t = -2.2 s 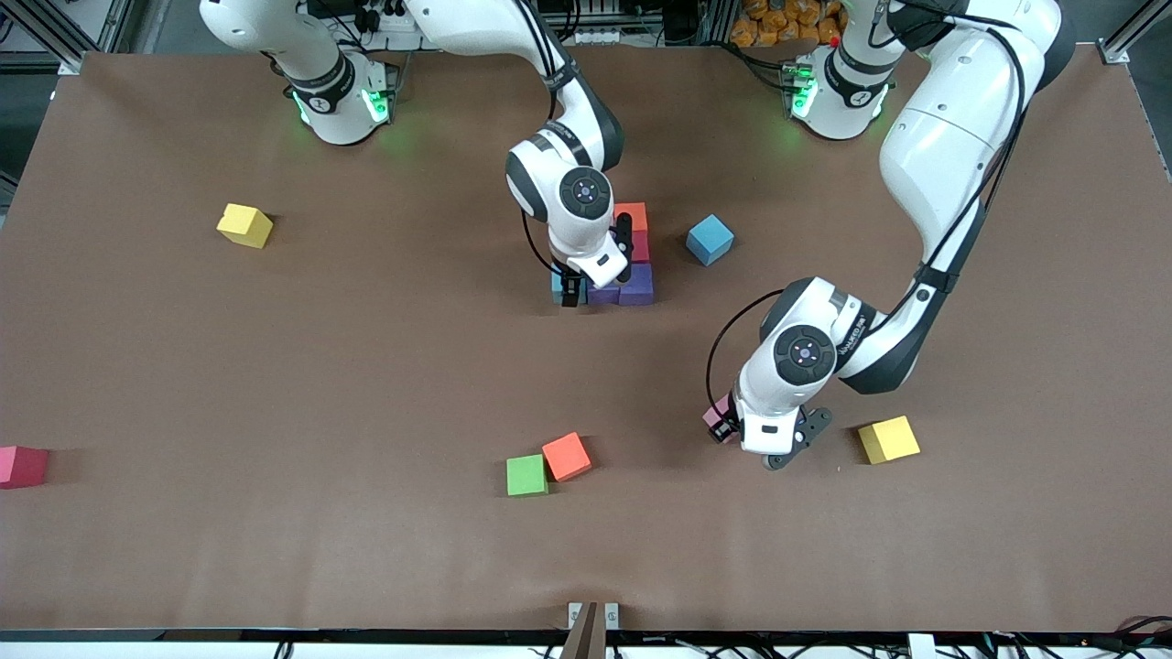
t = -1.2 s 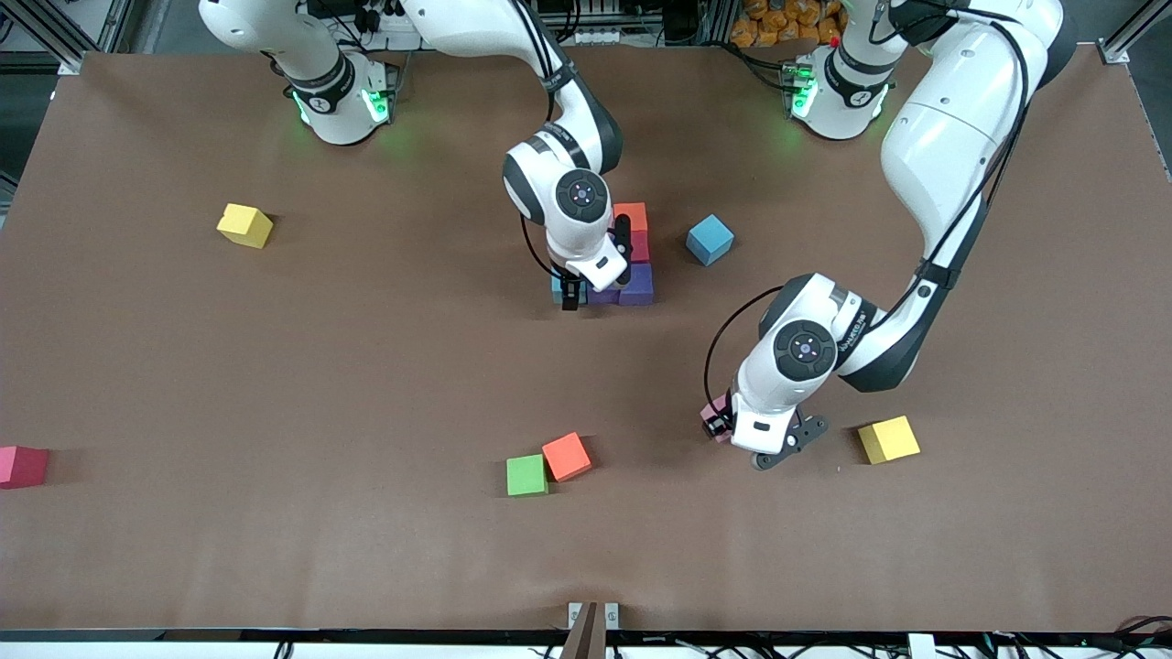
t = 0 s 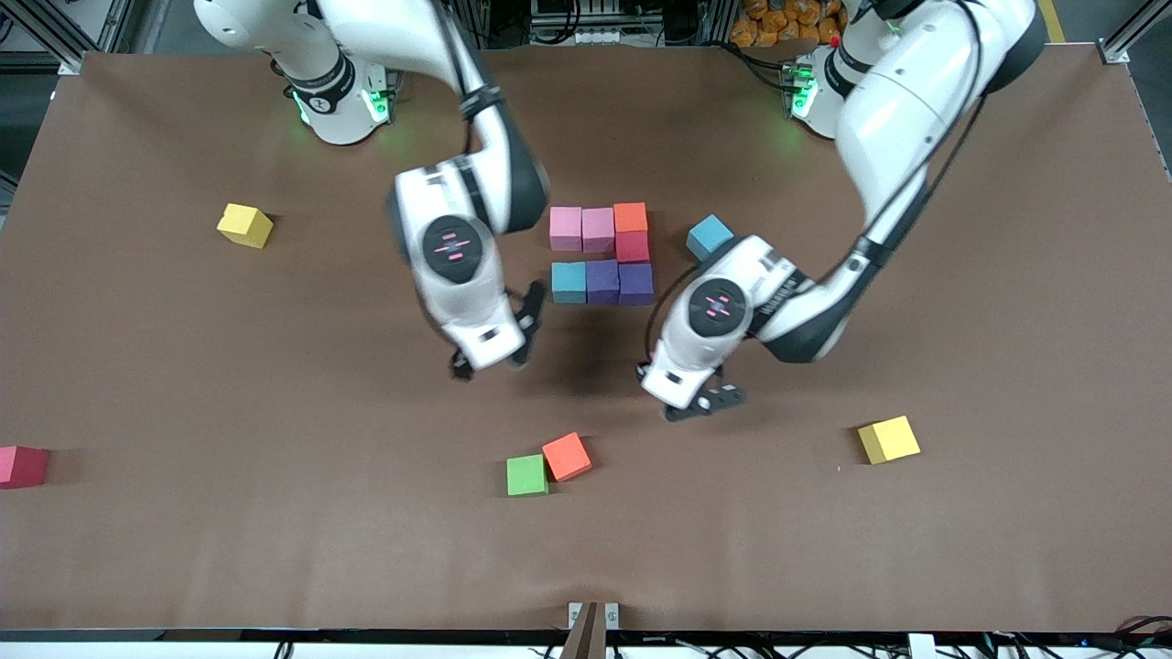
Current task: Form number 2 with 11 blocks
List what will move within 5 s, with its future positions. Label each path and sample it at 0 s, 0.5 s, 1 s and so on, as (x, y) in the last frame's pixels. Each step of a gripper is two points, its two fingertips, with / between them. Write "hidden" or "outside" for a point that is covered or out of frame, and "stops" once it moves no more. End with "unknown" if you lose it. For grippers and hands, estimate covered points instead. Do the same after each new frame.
robot's left gripper: (654, 380)/(685, 371) (614, 351)/(645, 344) (595, 344)/(626, 340) (572, 348)/(602, 344) (558, 336)/(588, 333) (558, 335)/(588, 332) (557, 333)/(587, 330) (554, 329)/(584, 327) stops
robot's right gripper: (471, 366)/(486, 315) (401, 466)/(433, 417) (454, 483)/(482, 439) (446, 501)/(483, 457) (458, 484)/(507, 461) (468, 478)/(517, 474) (484, 470)/(532, 474) (492, 468)/(539, 474) (490, 467)/(539, 471) stops

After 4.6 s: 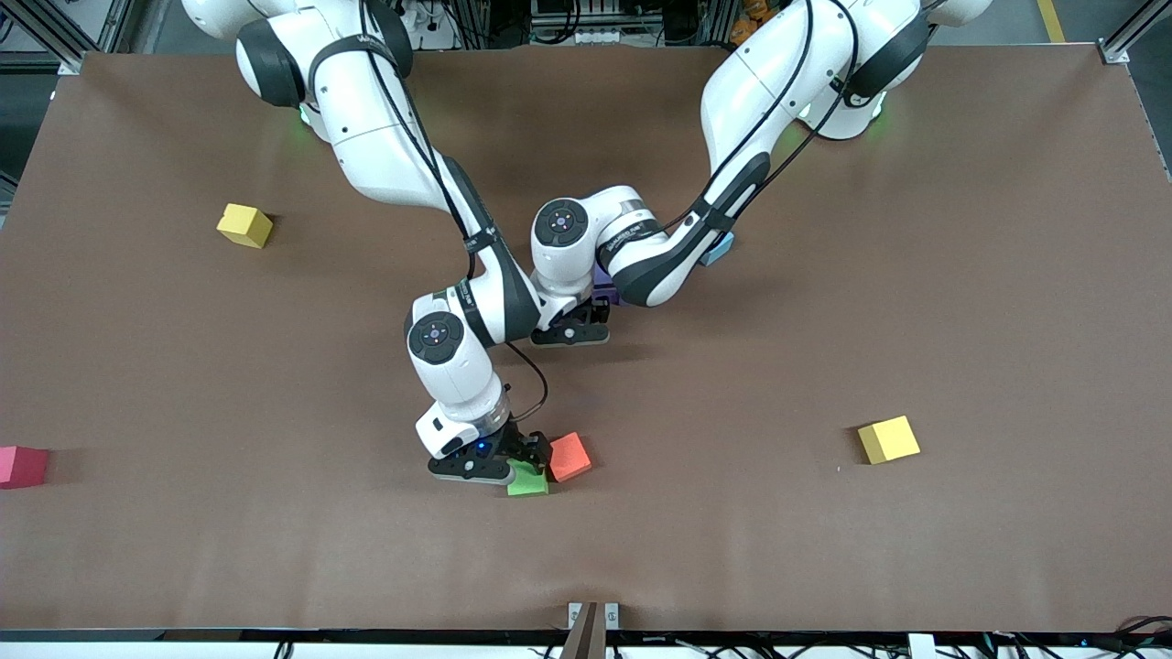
green block: (526, 476) (520, 478) (505, 480) (504, 481) (504, 481) (504, 481) (504, 480) (505, 481) (506, 476) (516, 452) (534, 418)
robot's left gripper: (554, 329)/(584, 326) (546, 320)/(584, 317) (542, 319)/(587, 314) (542, 323)/(587, 318) (551, 328)/(597, 321) (553, 327)/(601, 319) (582, 349)/(632, 335) (694, 408)/(736, 378) (829, 428)/(865, 390) (907, 420)/(944, 386) (903, 444)/(938, 413)
robot's right gripper: (489, 468)/(538, 471) (476, 472)/(525, 472) (464, 475)/(512, 472) (463, 476)/(511, 473) (466, 478)/(511, 474) (469, 477)/(515, 473) (474, 474)/(520, 470) (484, 477)/(521, 473) (486, 480)/(515, 475) (504, 448)/(533, 442) (519, 408)/(548, 400)

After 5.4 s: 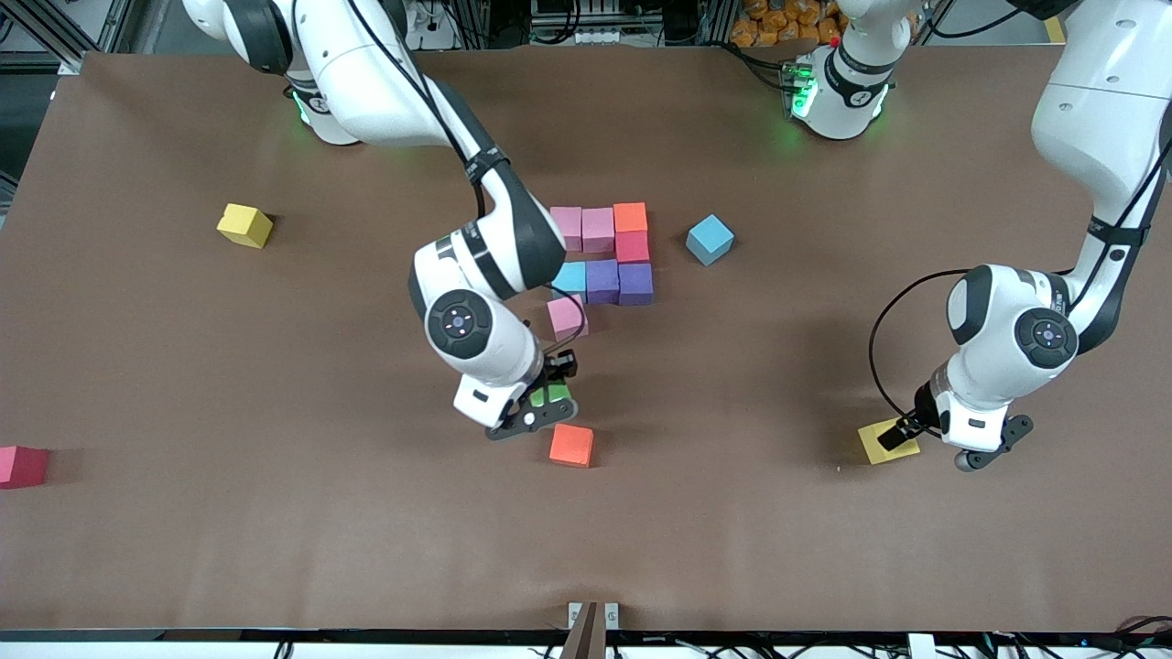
green block: (548, 392) (559, 386) (570, 381) (574, 377) (565, 373) (565, 369) (571, 362) (574, 359) stops
yellow block: (888, 439) (888, 441) (888, 442) (888, 443) (888, 444) (888, 445) (885, 445) (852, 434) (809, 420) (767, 406) (731, 389)
robot's left gripper: (887, 445)/(923, 418) (879, 452)/(915, 426) (874, 455)/(909, 432) (875, 453)/(899, 438) (875, 454)/(899, 439) (875, 455)/(898, 439) (874, 455)/(897, 439) (848, 454)/(869, 436) (796, 441)/(814, 418) (763, 423)/(776, 397) (727, 408)/(737, 379)
robot's right gripper: (532, 389)/(561, 379) (550, 373)/(577, 363) (562, 382)/(590, 372) (556, 373)/(584, 363) (540, 366)/(567, 357) (550, 361)/(577, 353) (555, 355)/(582, 346) (554, 355)/(580, 347) (557, 352)/(583, 344) stops

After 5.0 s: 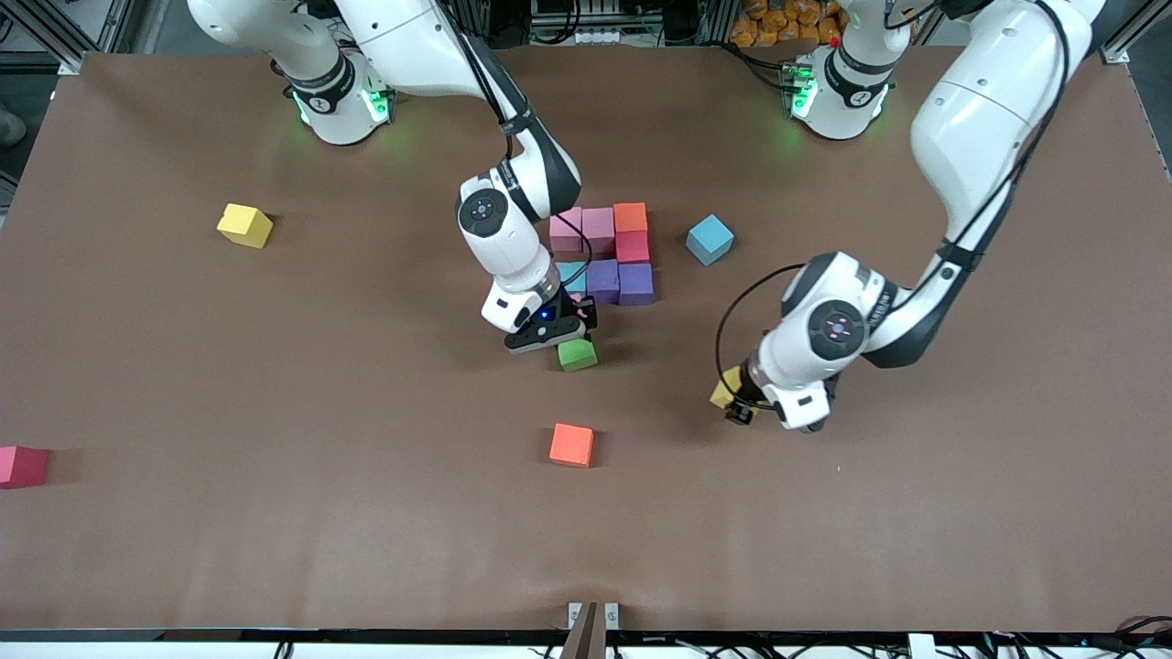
yellow block: (732, 390) (710, 378) (696, 371) (683, 364) (670, 358) (650, 357) (628, 351) (616, 348) (610, 346) stops
robot's left gripper: (730, 409)/(741, 381) (708, 396)/(715, 366) (711, 396)/(716, 366) (703, 393)/(707, 362) (675, 376)/(675, 346) (650, 370)/(647, 339) (627, 364)/(624, 336) (615, 363)/(613, 334) (609, 362)/(607, 333) stops
robot's right gripper: (561, 346)/(586, 339) (561, 345)/(587, 338) (554, 344)/(592, 333) (549, 345)/(594, 333) (530, 354)/(578, 341) (487, 382)/(536, 364) (449, 392)/(501, 371) (434, 394)/(487, 371) stops

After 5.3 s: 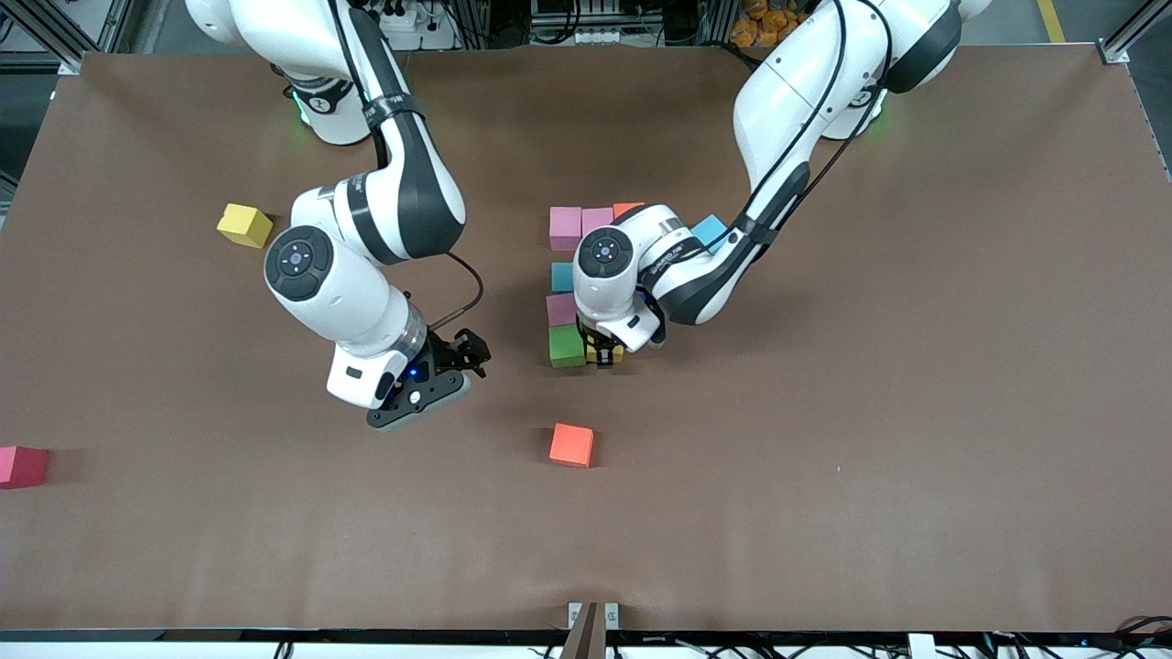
robot's left gripper: (603, 359)/(602, 330) (601, 359)/(600, 327) (606, 364)/(604, 320) (610, 365)/(606, 321) (615, 371)/(611, 325) (631, 384)/(624, 337) (631, 380)/(624, 333) (629, 396)/(632, 348) (629, 418)/(638, 370) (651, 392)/(669, 345) (686, 305)/(710, 264)
robot's right gripper: (427, 399)/(480, 374) (423, 401)/(476, 375) (423, 401)/(476, 374) (423, 401)/(476, 374) (423, 401)/(476, 374) (426, 400)/(479, 372) (426, 400)/(479, 372) (426, 400)/(479, 372) (447, 388)/(500, 361) (485, 391)/(538, 379) (539, 367)/(590, 366)

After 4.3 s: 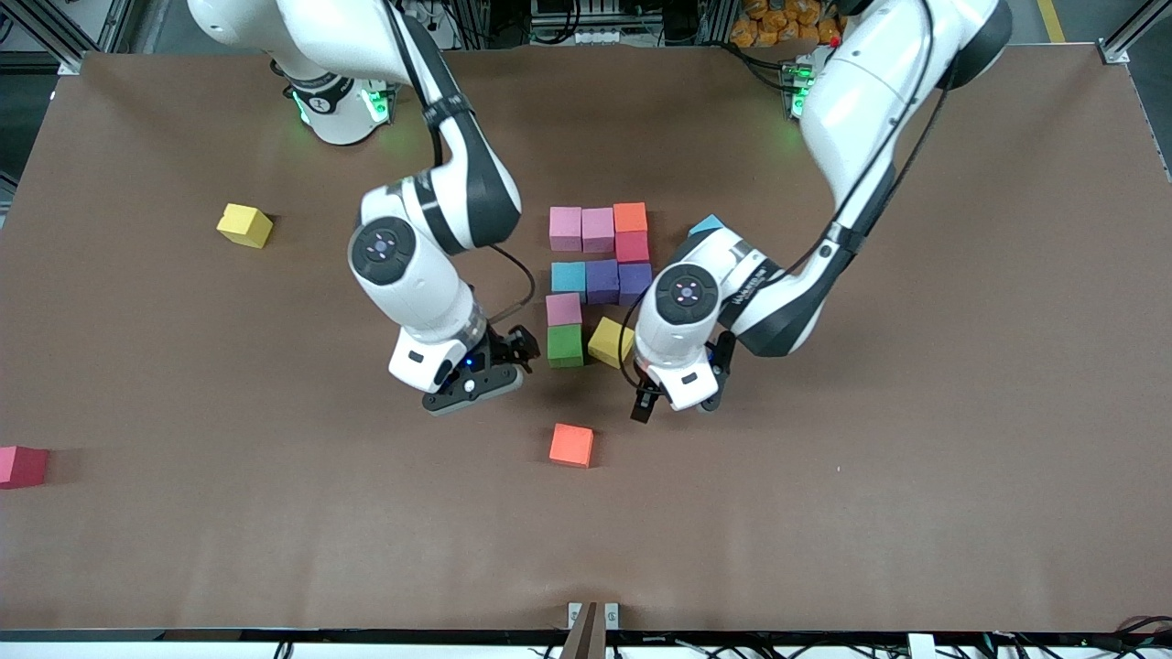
light blue block: (709, 240) hidden hidden (709, 240) (710, 241) (712, 243) (700, 282) (685, 329) (673, 364) (667, 360) (661, 357)
robot's left gripper: (642, 408)/(657, 361) (675, 338)/(698, 295) (703, 271)/(728, 232) (700, 251)/(726, 214) (695, 248)/(722, 214) (702, 247)/(719, 226) (726, 300)/(737, 275) (716, 359)/(720, 332) (662, 368)/(666, 341) (655, 371)/(658, 344) (650, 364)/(650, 337)
robot's right gripper: (474, 388)/(528, 369) (511, 387)/(562, 382) (569, 326)/(614, 330) (597, 307)/(609, 309) (601, 307)/(610, 308) (609, 309)/(618, 311) (610, 316)/(618, 318) (605, 324)/(614, 325) (602, 328)/(611, 328) (601, 328)/(612, 328) (599, 316)/(612, 316)

